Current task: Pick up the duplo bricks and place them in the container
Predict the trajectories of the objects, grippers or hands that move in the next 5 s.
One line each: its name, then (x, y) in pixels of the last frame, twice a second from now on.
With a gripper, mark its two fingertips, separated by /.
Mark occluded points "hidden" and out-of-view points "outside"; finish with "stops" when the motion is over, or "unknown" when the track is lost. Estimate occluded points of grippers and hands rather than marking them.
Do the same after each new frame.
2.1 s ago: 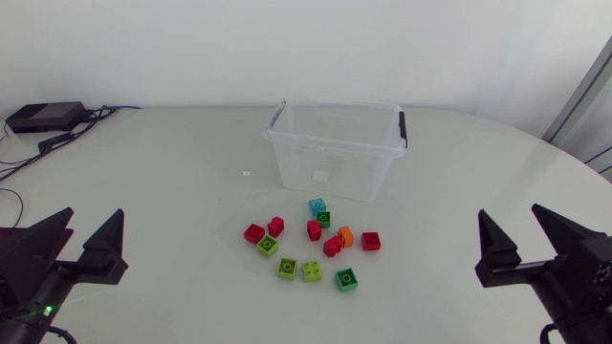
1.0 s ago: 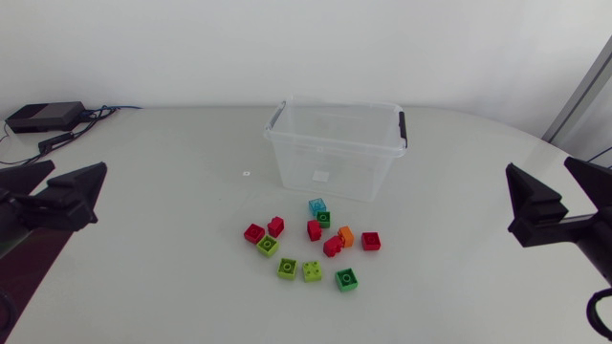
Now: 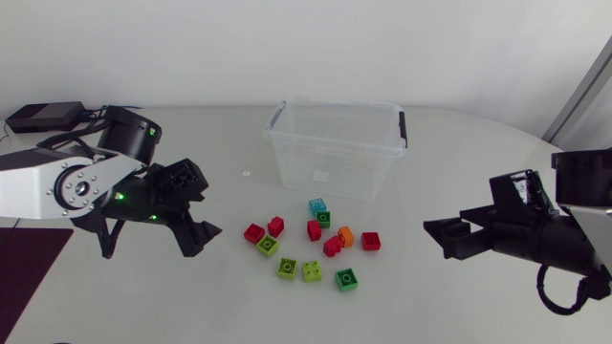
red duplo brick: (253, 233) (253, 233) (253, 233) (251, 234) (245, 221) (264, 146) (293, 130) (301, 155) stops
red duplo brick: (371, 241) (371, 241) (371, 241) (371, 241) (371, 242) (371, 249) (382, 216) (380, 170) (376, 111) (384, 94) (323, 174)
robot's left gripper: (203, 203)/(221, 238) (239, 211)/(238, 249) (254, 220)/(243, 251) (253, 233)/(244, 250) (238, 224)/(231, 238) (261, 152)/(261, 169) (287, 130)/(297, 143) (286, 113)/(303, 125) (228, 130)/(263, 154) (222, 210)/(254, 236) (242, 234)/(271, 259)
robot's right gripper: (419, 229)/(457, 219) (405, 247)/(430, 216) (386, 269)/(397, 231) (376, 265)/(380, 228) (371, 257)/(371, 233) (370, 259)/(370, 247) (379, 230)/(382, 216) (378, 177)/(384, 163) (367, 121)/(377, 111) (371, 100)/(390, 86) (375, 88)/(415, 67)

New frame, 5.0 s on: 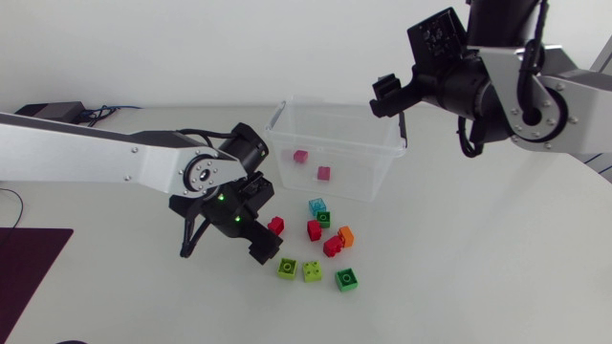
lime green duplo brick: hidden hidden hidden hidden (273, 101) (299, 109) (320, 161) (339, 163) stops
green duplo brick: (346, 279) (346, 279) (346, 279) (346, 279) (346, 279) (350, 270) (361, 211) (365, 130) (368, 127) (364, 168) (346, 187)
robot's left gripper: (242, 234)/(271, 259) (255, 244)/(276, 263) (260, 247)/(269, 256) (258, 182)/(268, 193) (267, 110)/(279, 118) (293, 114)/(304, 121) (284, 112)/(311, 126) (233, 143)/(264, 163) (242, 202)/(266, 225) (254, 212)/(277, 233) (267, 225)/(276, 234)
robot's right gripper: (375, 88)/(415, 67) (367, 183)/(401, 150) (368, 289)/(373, 239) (357, 314)/(354, 268) (351, 307)/(346, 271) (354, 284)/(352, 269) (362, 228)/(363, 212) (362, 132)/(369, 119) (356, 109)/(365, 101) (368, 98)/(402, 77) (359, 196)/(380, 163)

